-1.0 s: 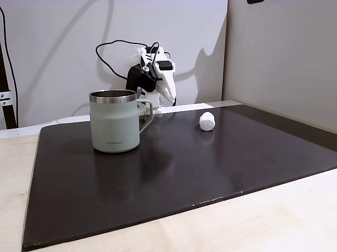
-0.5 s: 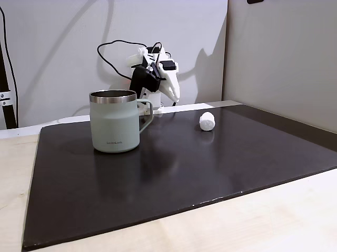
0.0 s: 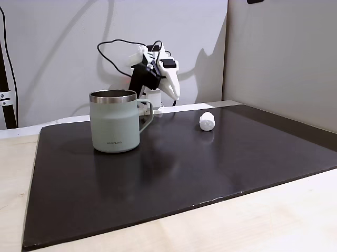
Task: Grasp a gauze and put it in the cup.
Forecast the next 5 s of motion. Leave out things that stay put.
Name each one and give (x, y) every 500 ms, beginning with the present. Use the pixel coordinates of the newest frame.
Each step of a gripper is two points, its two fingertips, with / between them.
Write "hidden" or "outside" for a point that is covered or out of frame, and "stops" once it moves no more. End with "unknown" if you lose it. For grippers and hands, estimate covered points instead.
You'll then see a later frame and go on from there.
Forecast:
white gauze roll: (207, 121) (207, 121) (207, 121) (207, 121) (206, 121) (203, 121) (199, 112) (199, 90) (187, 62) (144, 38) (116, 50)
white robot gripper: (178, 99)/(176, 100) (187, 70)/(184, 72) (201, 81)/(185, 83) (210, 95)/(187, 96) (213, 114)/(190, 112) (212, 124)/(192, 121) (207, 115)/(192, 113) (207, 93)/(192, 90) (196, 67)/(180, 66) (147, 41)/(142, 43) (116, 52)/(117, 53)

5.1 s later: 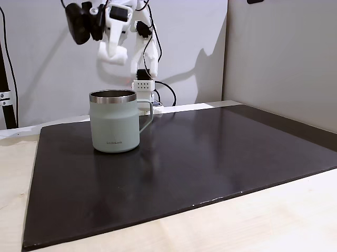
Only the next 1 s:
white gauze roll: (112, 54) (115, 68) (117, 83)
white robot gripper: (111, 56)/(113, 57) (114, 71)/(116, 71) (117, 86)/(118, 86)

